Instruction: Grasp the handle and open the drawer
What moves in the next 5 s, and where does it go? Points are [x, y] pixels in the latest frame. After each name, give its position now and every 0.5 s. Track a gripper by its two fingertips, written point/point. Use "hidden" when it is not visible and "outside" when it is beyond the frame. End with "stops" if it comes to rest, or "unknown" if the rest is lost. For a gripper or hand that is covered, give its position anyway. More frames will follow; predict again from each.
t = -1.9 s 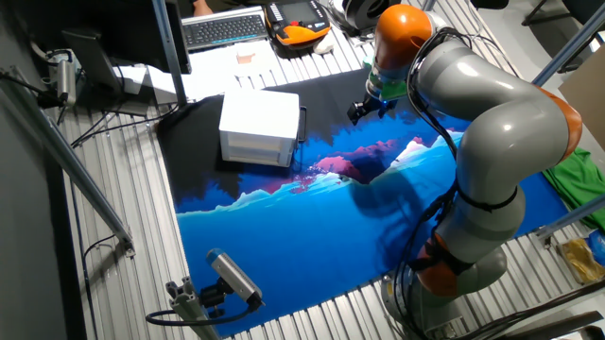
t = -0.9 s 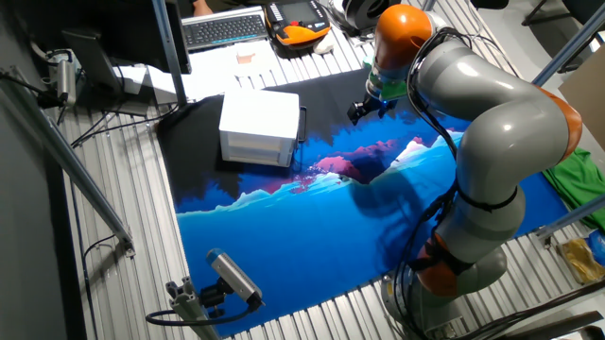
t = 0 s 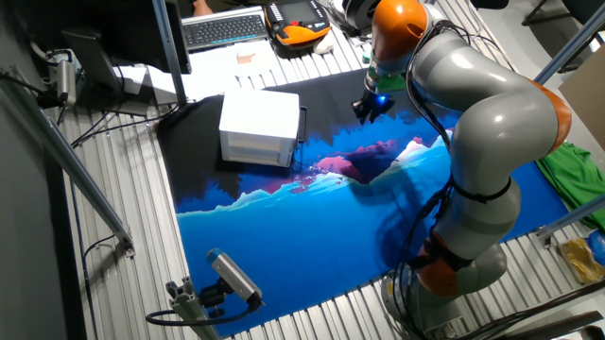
gripper: [360, 122]/[370, 120] [365, 121]/[365, 121] [364, 121]/[364, 121] [364, 121]/[364, 121] [364, 121]/[364, 121] [364, 121]/[364, 121] [360, 122]/[360, 122] [353, 122]/[353, 122] [344, 124]/[344, 124] [335, 124]/[335, 124] [328, 123]/[328, 123]

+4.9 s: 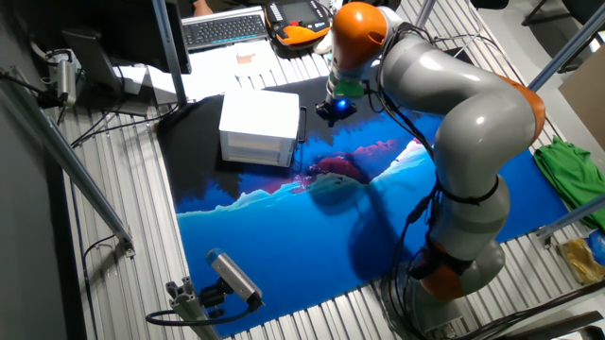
gripper: [329, 124]/[329, 124] [327, 123]/[327, 123] [323, 123]/[323, 123] [319, 122]/[319, 122] [316, 121]/[316, 121] [315, 121]/[315, 121] [310, 121]/[310, 121] [308, 120]/[311, 121] stops

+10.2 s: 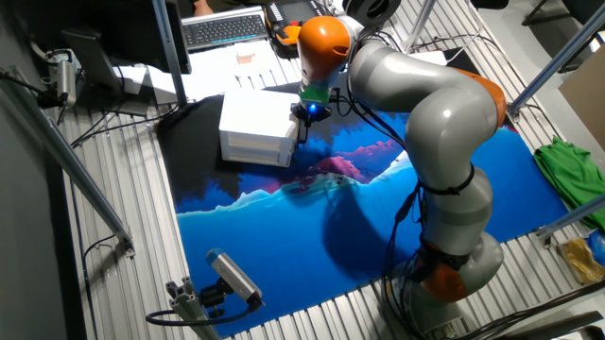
white drawer with black handle: [266, 122] [267, 123] [268, 123] [270, 123] [272, 124] [276, 124] [279, 125] [283, 125] [288, 125] stops
gripper: [306, 123]/[308, 124] [307, 124]/[308, 124] [307, 123]/[309, 123] [309, 124]/[311, 124] [311, 124]/[313, 124] [314, 124]/[316, 124] [318, 124]/[319, 124] [321, 124]/[323, 124] [326, 125]/[328, 125] stops

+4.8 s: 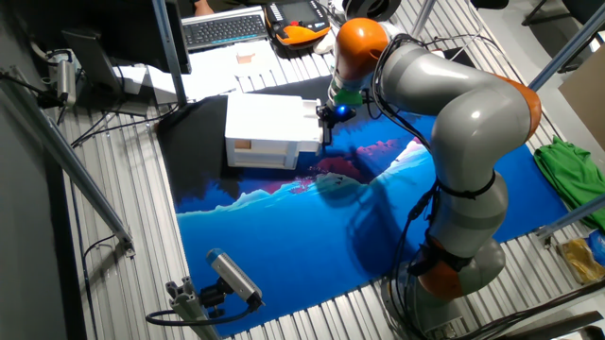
white drawer with black handle: [291, 126] [292, 126] [292, 126] [294, 127] [296, 127] [298, 127] [300, 127] [301, 128] [304, 128] [306, 128] [310, 128]
gripper: [328, 125]/[330, 125] [329, 125]/[331, 125] [330, 126]/[332, 126] [332, 125]/[334, 125] [334, 126]/[335, 126] [336, 127]/[338, 127] [337, 127]/[339, 127] [339, 128]/[340, 128] [341, 128]/[343, 128] [343, 128]/[345, 128] [347, 127]/[349, 128]

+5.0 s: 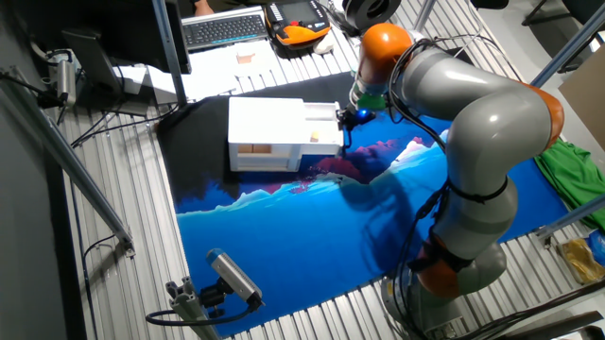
white drawer with black handle: [310, 128] [313, 129] [315, 130] [318, 130] [321, 130] [324, 130] [326, 130] stops
gripper: [347, 127]/[349, 128] [349, 128]/[351, 128] [352, 130]/[354, 130] [355, 129]/[356, 129] [357, 129]/[358, 129] [361, 128]/[362, 128] [362, 129]/[363, 129] stops

